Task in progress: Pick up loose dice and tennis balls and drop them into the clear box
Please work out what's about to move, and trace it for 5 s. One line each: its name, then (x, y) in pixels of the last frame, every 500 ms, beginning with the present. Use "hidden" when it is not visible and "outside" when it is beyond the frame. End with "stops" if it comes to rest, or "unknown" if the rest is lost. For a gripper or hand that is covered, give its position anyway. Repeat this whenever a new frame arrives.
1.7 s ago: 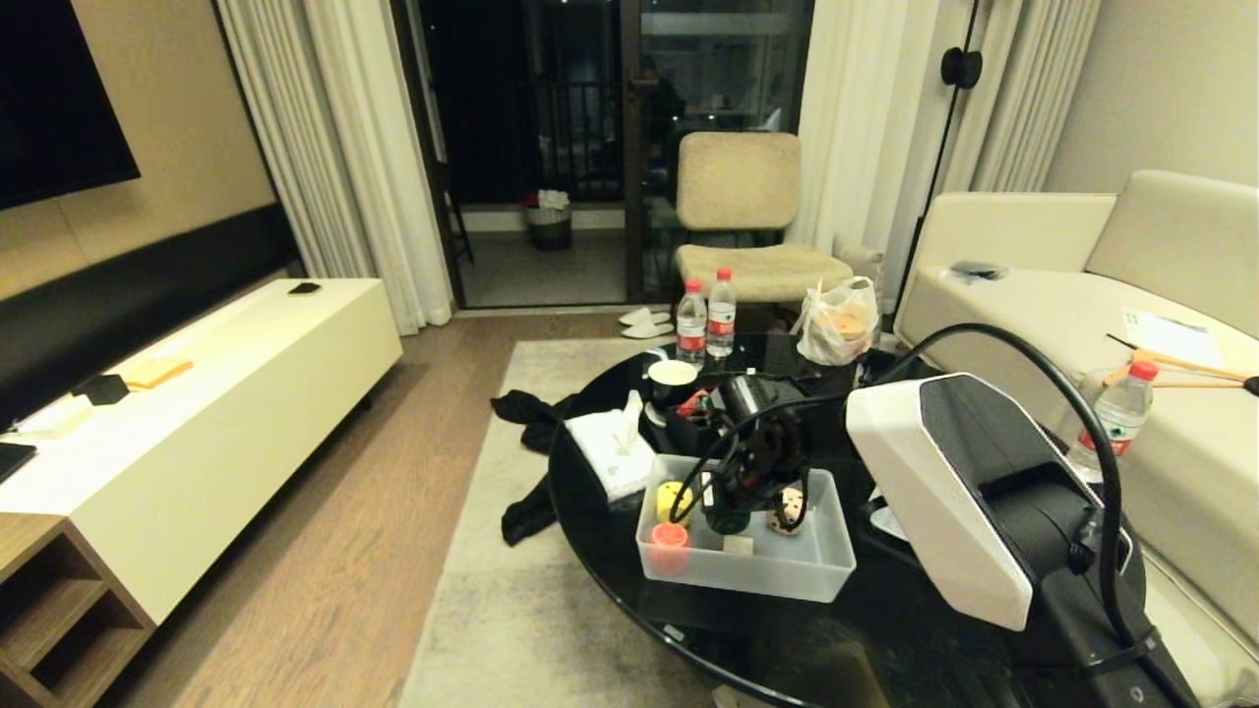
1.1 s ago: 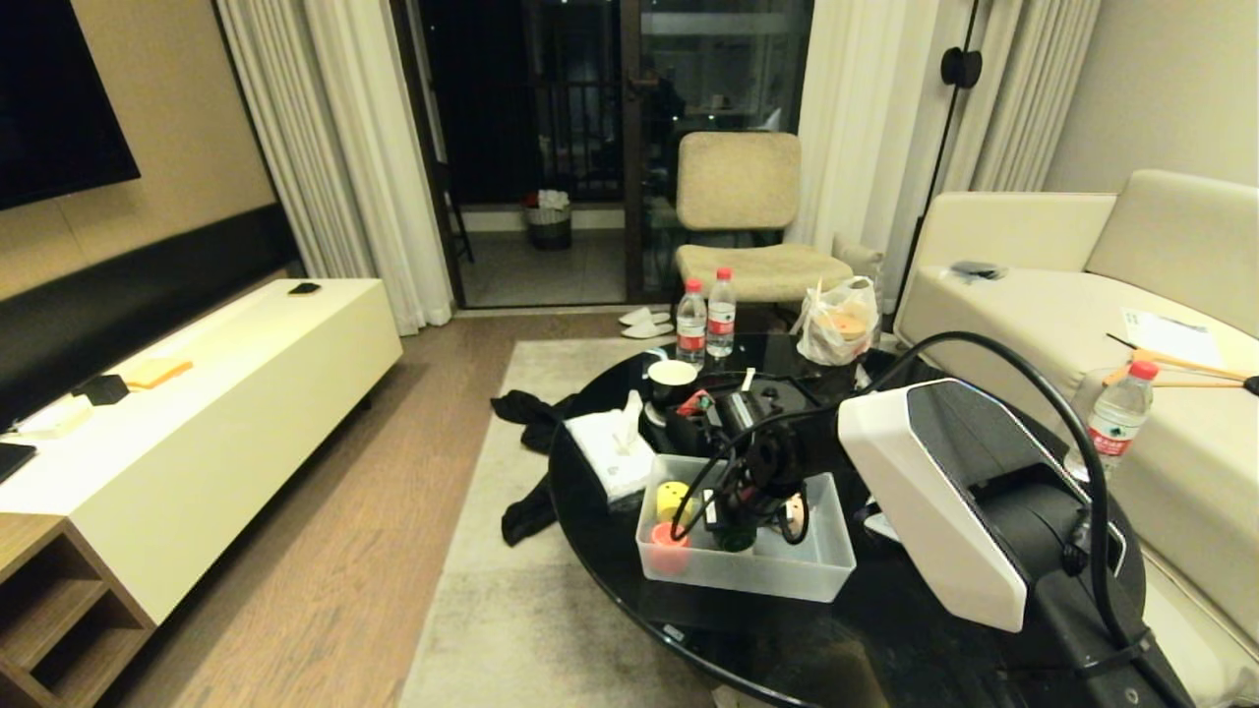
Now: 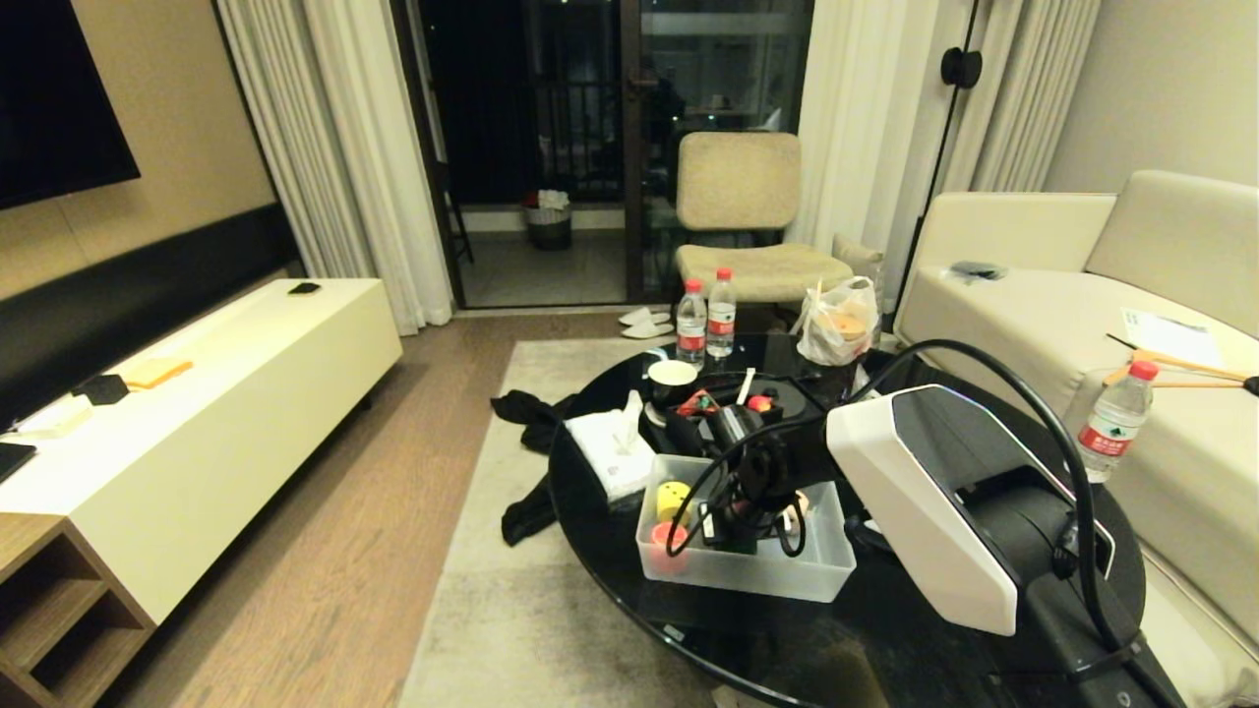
robot's right gripper: (742, 502) (743, 504) (743, 494) (751, 463) (783, 417) (840, 390) (921, 414) (1028, 466) (1246, 619) outside outside

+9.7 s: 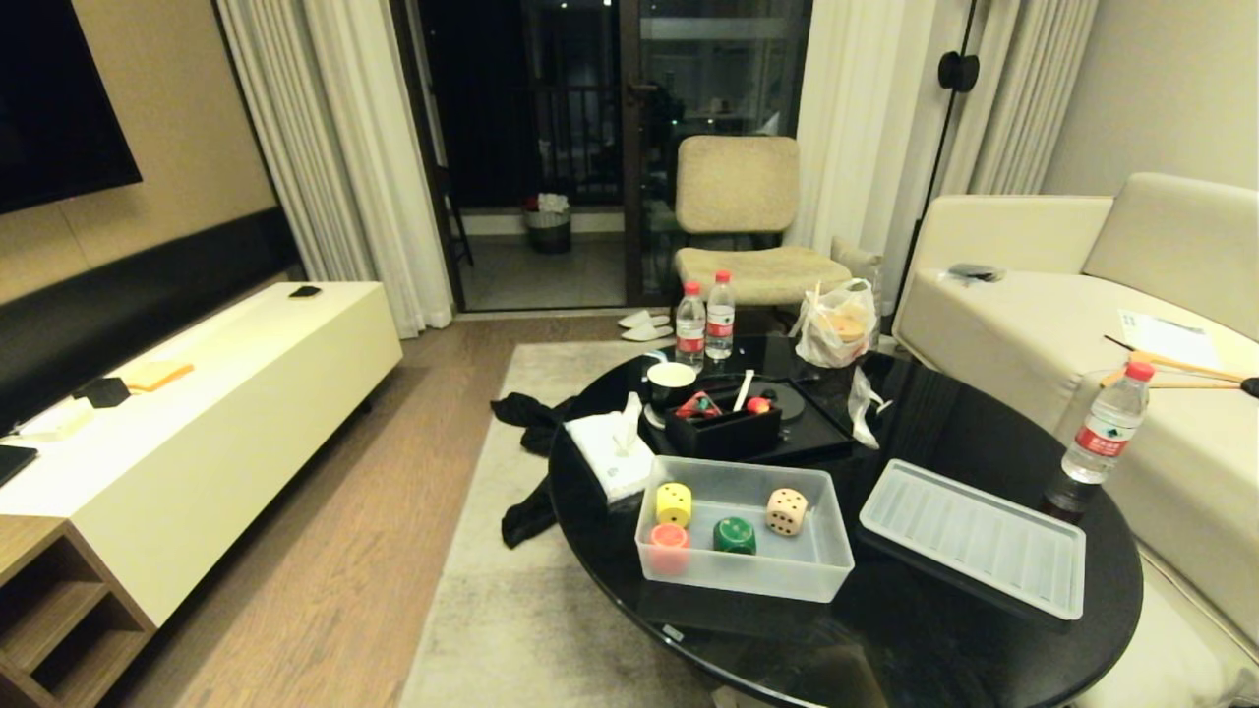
green die: (734, 537) (728, 506) (720, 469) (713, 440) (711, 426) (708, 412) stops
robot's right gripper: outside outside outside outside outside outside outside outside (1207, 424) (1141, 535) (1133, 653)

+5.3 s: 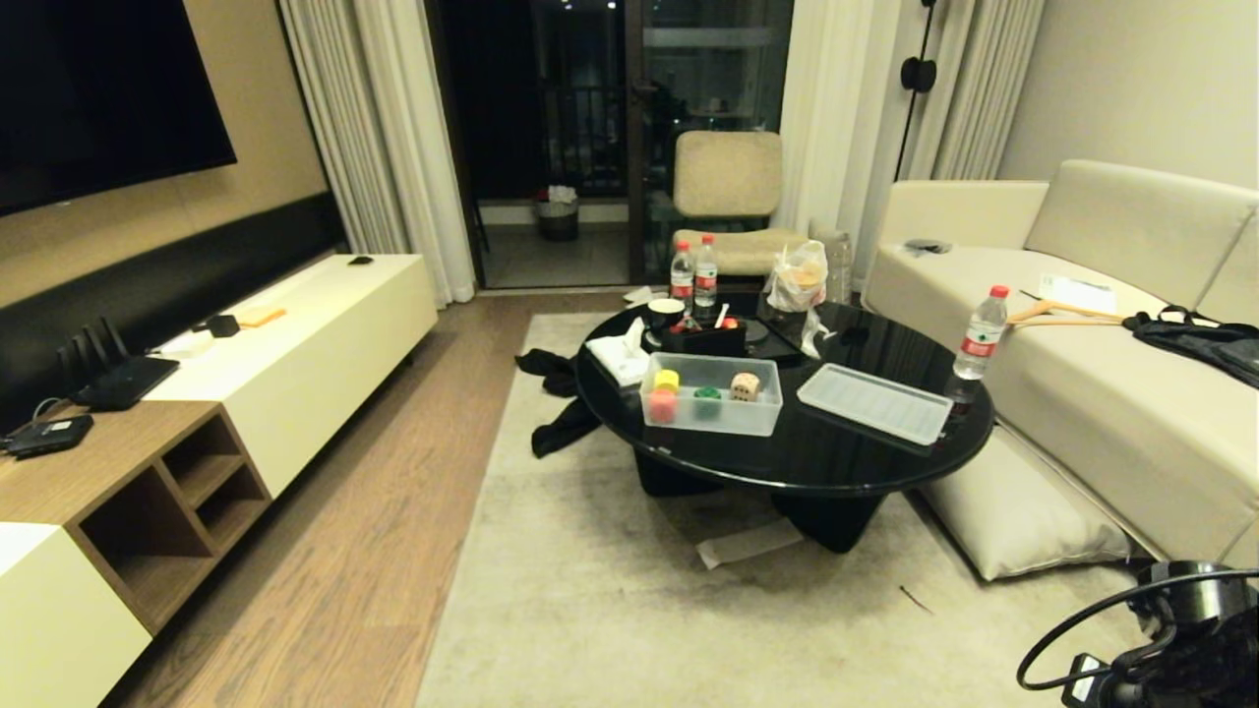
green die: (706, 403) (708, 391) (713, 357) (719, 321) (726, 281) (736, 239) (749, 186) (766, 128) (790, 60) (807, 18) hidden
yellow tennis ball: hidden hidden hidden hidden hidden hidden hidden (997, 690) (1008, 672) (1018, 656) (1025, 649)
robot's right gripper: (1115, 697) outside outside outside outside outside outside (1104, 698) (1100, 693) (1098, 684) (1096, 672)

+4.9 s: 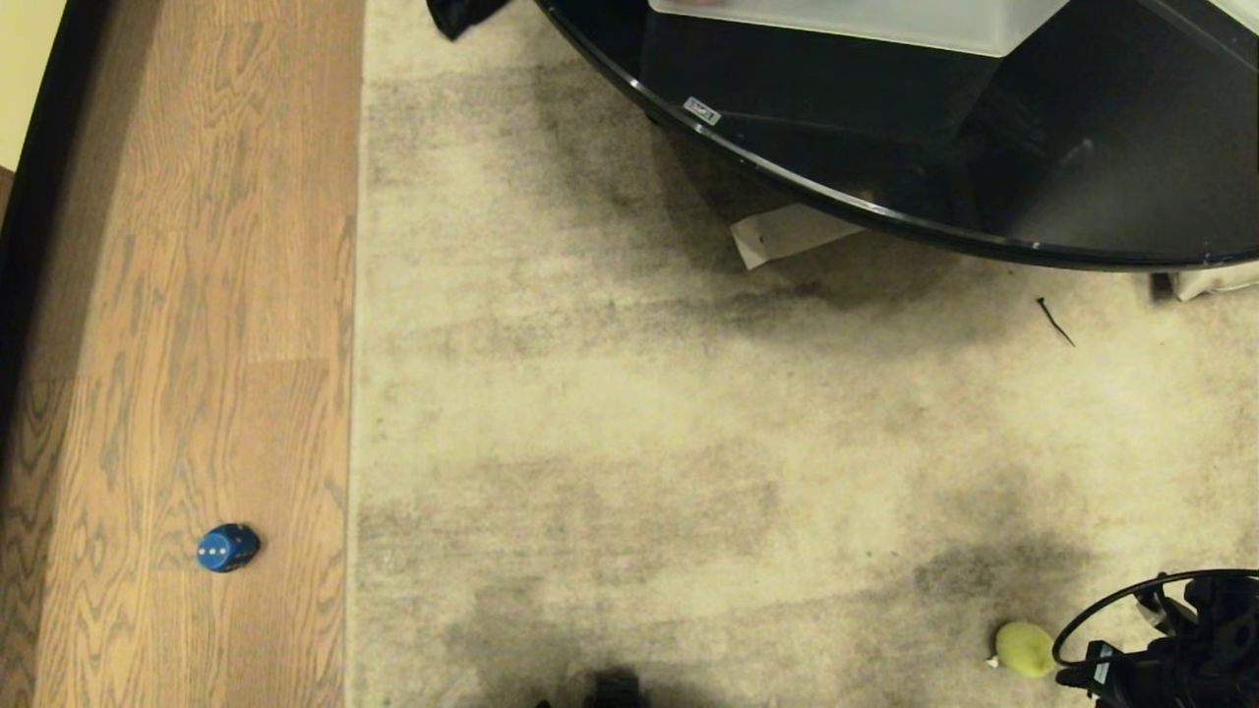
robot's right gripper: (1095, 675) (1085, 666) (1075, 641) (1064, 627) (1056, 621) (1065, 626) (1062, 642) (1065, 635) (1061, 631) (1049, 621) (1041, 606)

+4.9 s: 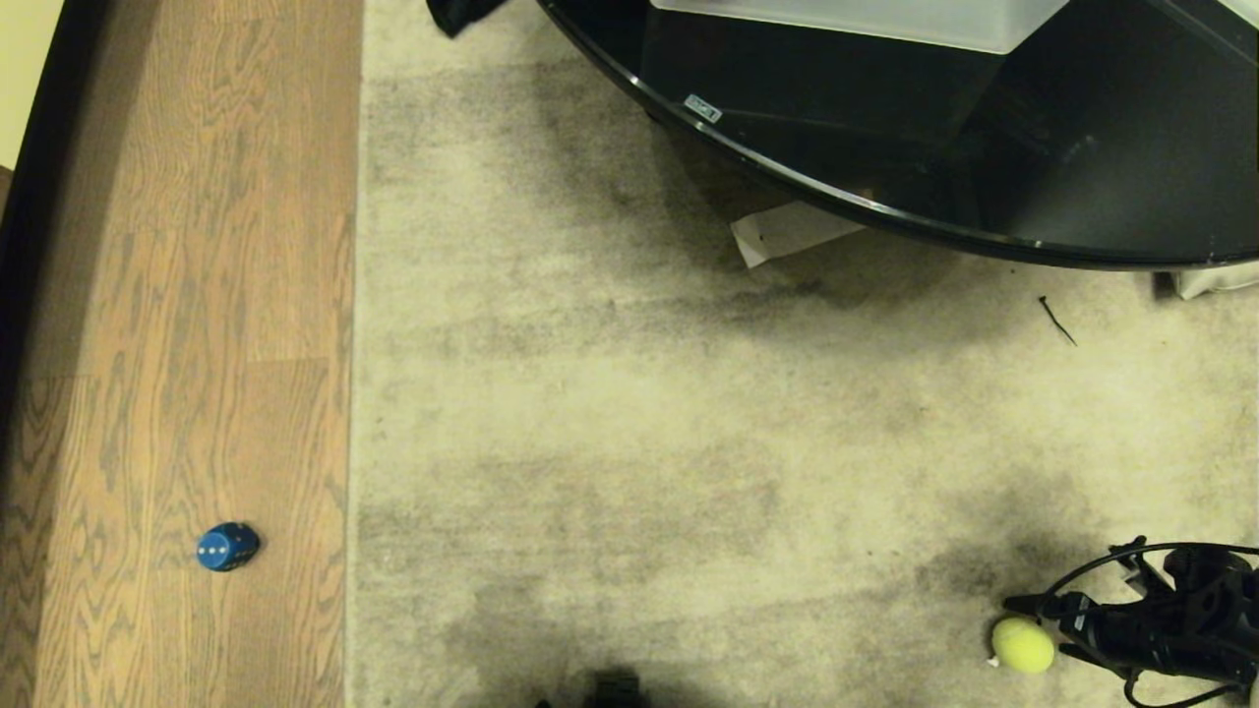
yellow tennis ball: (1021, 643) (1021, 643) (1021, 643) (1021, 643) (1021, 643) (1021, 643) (1021, 643) (1021, 643) (1024, 648) (1035, 636) (1057, 609)
robot's right gripper: (1042, 608) (1040, 610) (1044, 627) (1053, 635) (1056, 636) (1053, 633) (1046, 632) (1042, 631) (1042, 631) (1043, 628) (1067, 596)

